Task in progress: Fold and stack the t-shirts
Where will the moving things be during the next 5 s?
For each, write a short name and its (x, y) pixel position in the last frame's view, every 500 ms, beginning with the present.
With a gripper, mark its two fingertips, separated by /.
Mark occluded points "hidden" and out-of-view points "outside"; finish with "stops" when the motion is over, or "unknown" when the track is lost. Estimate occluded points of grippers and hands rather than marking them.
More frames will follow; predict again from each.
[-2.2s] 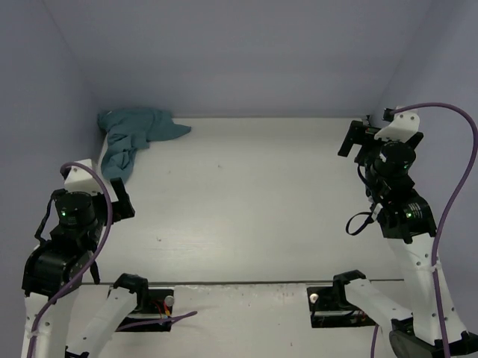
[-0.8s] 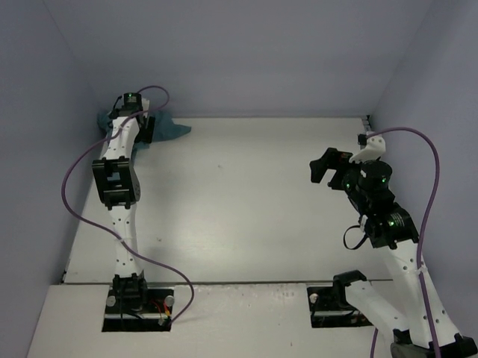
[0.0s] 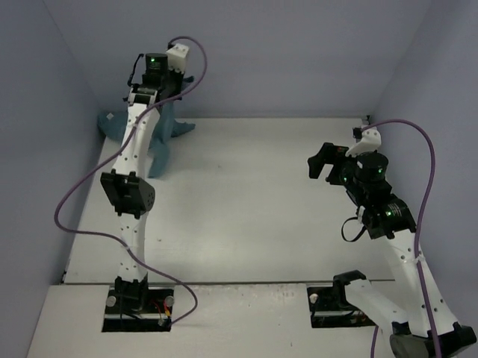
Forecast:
teal t-shirt: (148, 129) (210, 144) (225, 204) (224, 205) (224, 205) (224, 204) (221, 206) stops
robot's left gripper: (179, 89)/(182, 90) (186, 116)/(188, 117) (165, 195)/(168, 195) (155, 202)/(157, 202) (155, 203)/(157, 203) (155, 203)/(157, 203) (154, 203)/(157, 203) (155, 204)/(158, 204) (158, 204)/(161, 204) stops
robot's right gripper: (309, 159)/(340, 162) (313, 155)/(345, 157) (291, 170)/(314, 173) (268, 188)/(288, 188) (281, 198)/(301, 200) (291, 200)/(293, 200) (244, 162)/(253, 160) (269, 163)/(281, 161) (249, 163)/(259, 161) (232, 170)/(242, 167) (227, 170)/(238, 166)

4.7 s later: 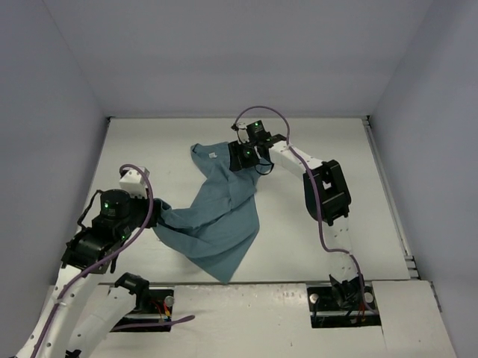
teal t-shirt: (220, 207) (220, 207) (220, 208) (219, 203) (223, 178) (260, 156) (255, 168) (243, 141) (263, 137) (283, 195) (264, 161)
robot's left gripper: (158, 206)/(160, 206) (158, 210)/(161, 210) (159, 211)/(161, 211) (158, 211)/(161, 211) (140, 116)/(143, 116) (137, 61)/(140, 61) (149, 157)/(151, 158) (122, 69)/(125, 69) (100, 84)/(104, 85) (102, 97)/(105, 99) (159, 50)/(162, 51)
robot's right gripper: (231, 170)/(240, 167) (226, 170)/(237, 166) (230, 167)/(233, 166) (234, 156)/(236, 155) (323, 65)/(326, 65) (397, 39)/(400, 39) (352, 123)/(355, 124) (387, 20)/(391, 20) outside outside outside

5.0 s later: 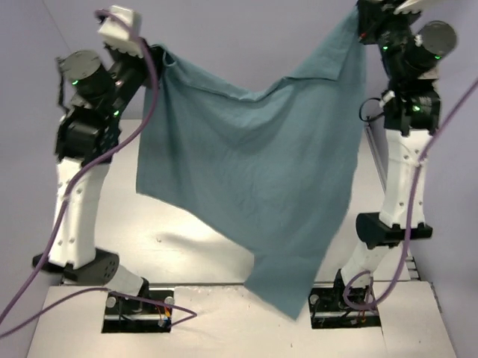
teal t-shirt: (263, 158) (270, 119) (257, 149) (247, 147) (247, 155) (248, 172) (243, 183) (242, 184) (248, 186) stops
robot's left gripper: (163, 48)/(166, 49) (165, 29)/(168, 30) (185, 166)/(187, 167) (177, 111)/(179, 112) (183, 98)/(185, 100) (187, 210)/(195, 211) (161, 187)/(186, 182) (167, 188)/(183, 184) (187, 163)/(191, 165) (182, 171)/(201, 181) (184, 167)/(199, 167)
robot's right gripper: outside outside (315, 166)/(317, 167) (314, 207)/(316, 208) (314, 210)/(316, 212) (338, 195)/(340, 197) (331, 172)/(350, 180) (294, 181)/(310, 182) stops

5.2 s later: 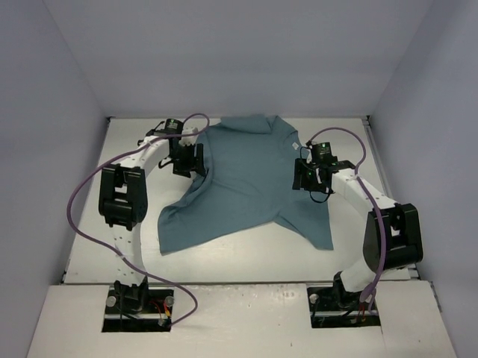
teal t-shirt: (249, 186) (249, 186) (248, 186) (233, 183) (230, 183) (231, 179) (230, 178) (230, 179) (237, 174) (243, 171) (244, 170)
robot's left gripper: (192, 177)/(206, 175) (196, 179)/(204, 178) (196, 175)/(198, 175) (140, 125)/(157, 128) (151, 178)/(173, 180) (160, 183)/(180, 182) (157, 165)/(177, 164) (148, 192)/(169, 191) (151, 206)/(171, 205) (158, 200)/(178, 198) (160, 178)/(181, 176)
robot's right gripper: (294, 187)/(309, 189) (294, 189)/(309, 191) (294, 189)/(309, 191) (295, 189)/(310, 191) (292, 181)/(307, 182) (289, 186)/(302, 189) (263, 212)/(276, 213) (276, 159)/(289, 159) (284, 164)/(296, 164) (309, 150)/(321, 152) (309, 149)/(322, 152)

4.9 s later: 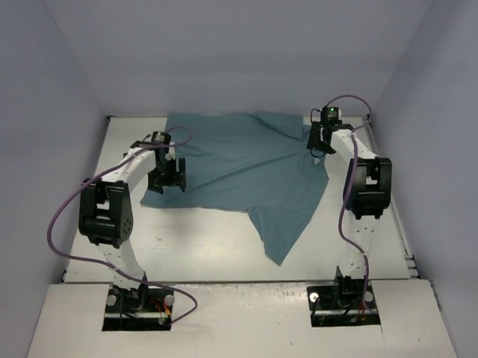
robot's left gripper: (163, 193)/(183, 190) (154, 178)/(175, 177) (153, 189)/(173, 187) (156, 193)/(176, 190) (150, 214)/(171, 209) (150, 220)/(165, 211) (158, 214)/(162, 211) (159, 211)/(161, 210) stops
robot's right gripper: (311, 149)/(323, 152) (287, 196)/(300, 198) (298, 211)/(310, 214) (314, 208)/(326, 213) (316, 206)/(327, 212) (315, 213)/(326, 220) (317, 219)/(327, 226) (329, 211)/(338, 217) (327, 209)/(335, 214) (324, 213)/(333, 218) (325, 214)/(328, 216)

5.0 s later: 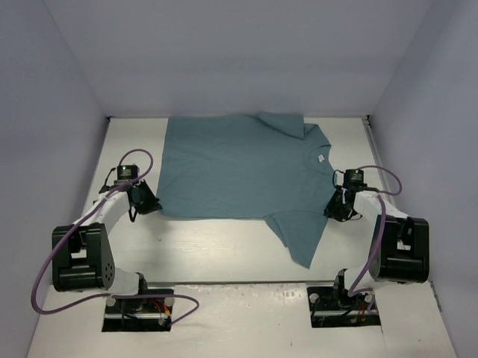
teal t-shirt: (250, 175) (250, 175) (252, 170) (253, 162) (253, 158) stops
robot's left gripper: (158, 208)/(160, 206) (154, 205)/(156, 204) (149, 202)/(151, 200) (152, 189)/(154, 187) (157, 181)/(159, 179) (160, 177)/(161, 176) (152, 165)/(165, 154) (165, 171)/(182, 165) (225, 200)/(244, 199) (269, 211)/(285, 209) (277, 211)/(284, 210)
robot's right gripper: (325, 214)/(329, 216) (329, 211)/(331, 213) (334, 198)/(336, 199) (332, 183)/(334, 184) (329, 176)/(331, 177) (329, 178)/(331, 179) (333, 163)/(341, 167) (306, 198)/(320, 202) (312, 214)/(324, 219) (320, 215)/(331, 220) (316, 217)/(327, 222)

